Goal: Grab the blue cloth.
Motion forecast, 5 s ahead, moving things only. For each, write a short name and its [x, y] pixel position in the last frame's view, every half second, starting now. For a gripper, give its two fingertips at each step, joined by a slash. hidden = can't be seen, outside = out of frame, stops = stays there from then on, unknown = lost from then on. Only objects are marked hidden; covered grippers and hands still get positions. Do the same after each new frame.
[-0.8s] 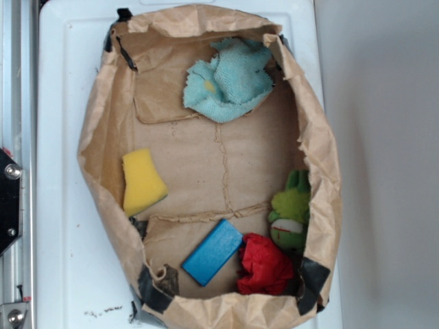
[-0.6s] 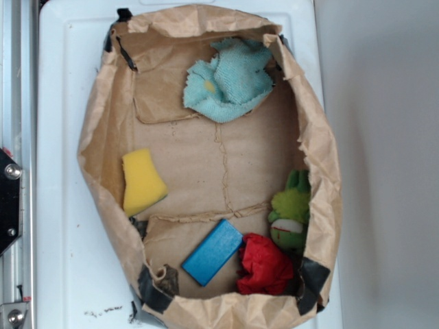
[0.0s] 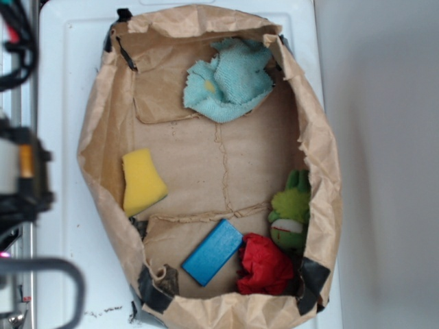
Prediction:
robot's right gripper: [39, 147]/[41, 254] [156, 127]/[174, 218] [223, 100]/[260, 165] [229, 98]/[266, 161] [232, 98]/[271, 158] [229, 99]/[266, 153] [238, 88]/[275, 138] [255, 75]/[294, 120] [262, 72]/[304, 116] [239, 84]/[280, 127] [222, 77]/[263, 124]

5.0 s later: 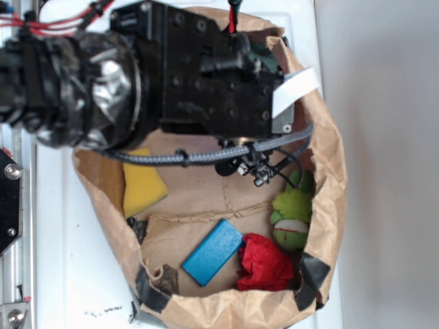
light blue cloth: [228, 80] hidden hidden hidden hidden hidden [226, 98] [218, 102] [211, 106] [209, 109] [211, 110]
robot's right gripper: [222, 77]/[263, 124] [232, 66]/[275, 110] [240, 63]/[280, 104] [244, 75]/[272, 105] [249, 83]/[262, 97] [254, 85]/[266, 98] [231, 97]/[240, 114] [218, 101]/[224, 122] [216, 104]/[221, 127] [212, 113]/[217, 137] [220, 121]/[226, 146]

